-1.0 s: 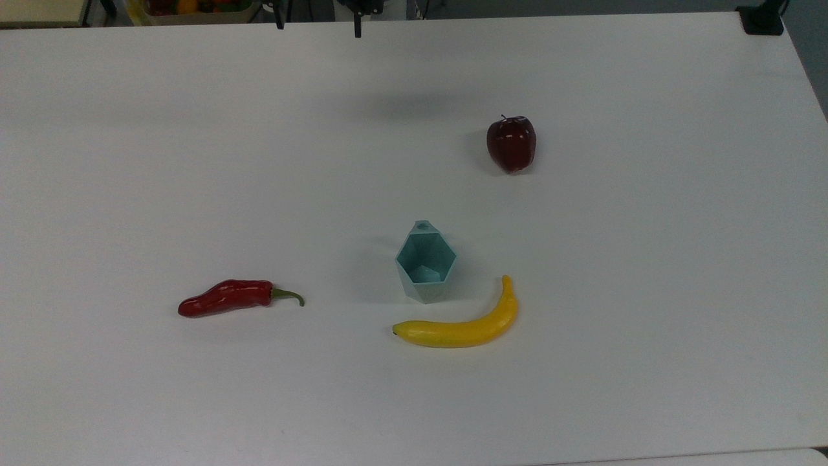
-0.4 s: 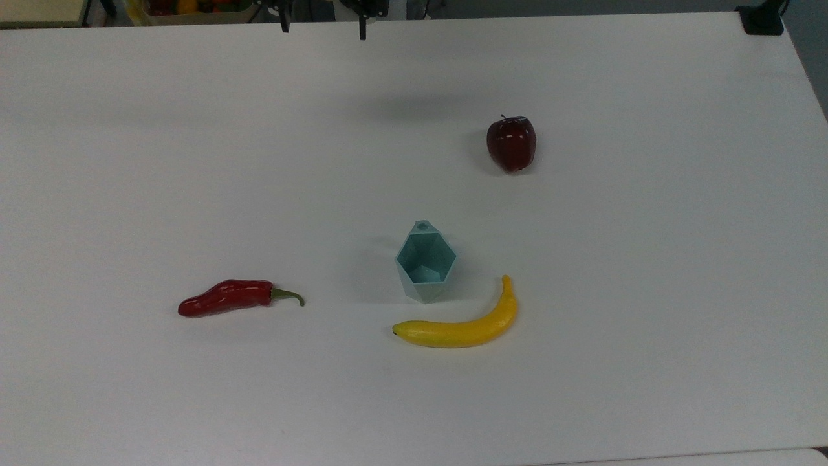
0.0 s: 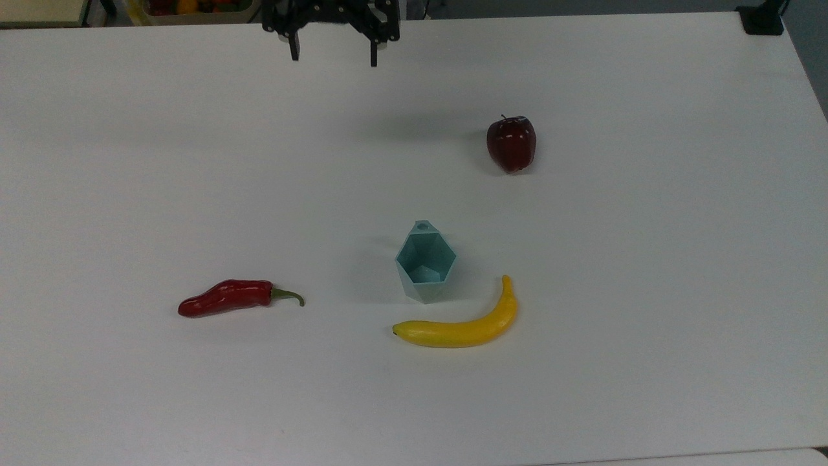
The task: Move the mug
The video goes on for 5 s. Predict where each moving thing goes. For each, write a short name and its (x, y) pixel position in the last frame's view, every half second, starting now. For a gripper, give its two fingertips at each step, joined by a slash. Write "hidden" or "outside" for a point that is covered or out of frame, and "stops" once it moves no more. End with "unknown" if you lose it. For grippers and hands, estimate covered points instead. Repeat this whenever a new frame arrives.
teal hexagonal mug: (426, 264) (426, 264) (426, 264) (426, 264) (426, 264) (423, 264) (396, 260) (349, 194) (346, 132) (349, 120) (351, 124)
gripper: (293, 55)/(369, 62) (353, 150)/(423, 150) (365, 211)/(428, 209) (382, 225)/(443, 224) (397, 240)/(444, 240) (412, 246)/(428, 246) (384, 240)/(401, 241) (342, 171)/(360, 173) (338, 105)/(354, 108) (341, 94)/(357, 96) (344, 99)/(359, 101)

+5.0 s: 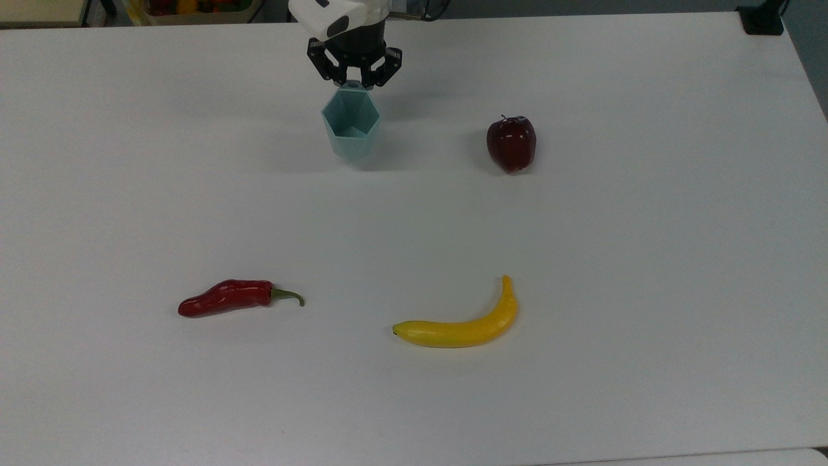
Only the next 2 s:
teal hexagonal mug: (351, 123) (359, 139) stops
gripper: (343, 98)/(359, 100) (351, 115)/(366, 117) (351, 118)/(372, 120) (343, 113)/(378, 117) (331, 89)/(387, 97)

